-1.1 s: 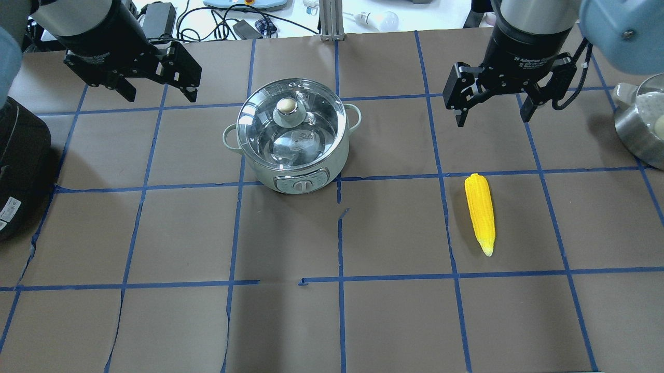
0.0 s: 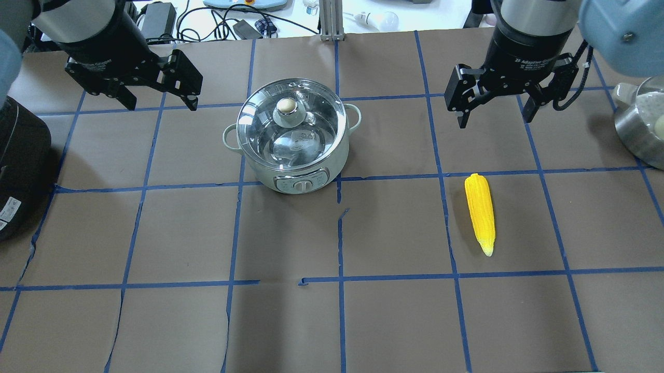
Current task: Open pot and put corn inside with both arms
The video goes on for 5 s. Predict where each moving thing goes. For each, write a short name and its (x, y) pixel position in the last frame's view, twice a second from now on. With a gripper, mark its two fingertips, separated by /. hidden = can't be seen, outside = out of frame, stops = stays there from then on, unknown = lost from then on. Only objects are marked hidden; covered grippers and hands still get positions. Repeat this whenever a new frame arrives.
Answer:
robot's left gripper: (137, 106)/(193, 106) (135, 112)/(192, 112) (130, 119)/(188, 118) (128, 120)/(185, 120) (156, 108)/(209, 102) (237, 83)/(282, 75) (255, 94)/(296, 88) (261, 103)/(300, 98) (269, 108)/(304, 104) (273, 110)/(303, 107) (276, 117)/(300, 114)
robot's right gripper: (463, 124)/(522, 119) (464, 124)/(523, 119) (464, 125)/(523, 120) (463, 125)/(522, 120) (464, 123)/(523, 119) (476, 122)/(534, 119) (484, 140)/(534, 136) (476, 177)/(518, 173) (462, 198)/(500, 197) (461, 206)/(496, 205) (474, 204)/(492, 204)

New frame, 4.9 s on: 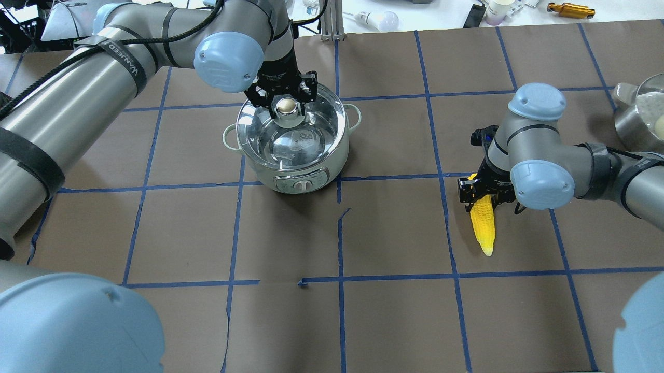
glass pot lid: (292, 123) (254, 110) (217, 97) (164, 110) (150, 146) (149, 165) (144, 172) stops
yellow corn cob: (480, 213) (467, 176) (454, 139) (412, 108) (341, 101) (308, 111) (296, 127) (293, 132) stops
robot's left gripper: (274, 116)/(302, 113) (279, 111)/(300, 109) (236, 86)/(260, 83) (139, 101)/(161, 97) (130, 143)/(150, 141) (134, 160)/(152, 158) (128, 167)/(147, 165) (130, 171)/(148, 168) (129, 170)/(148, 167) (110, 146)/(142, 140) (124, 97)/(165, 88)
robot's right gripper: (471, 207)/(490, 207) (479, 179)/(498, 179) (461, 134)/(478, 135) (404, 94)/(420, 96) (330, 85)/(346, 88) (296, 107)/(311, 108) (287, 119)/(302, 117) (278, 117)/(305, 115) (283, 106)/(324, 103) (364, 78)/(410, 79) (435, 90)/(487, 89)

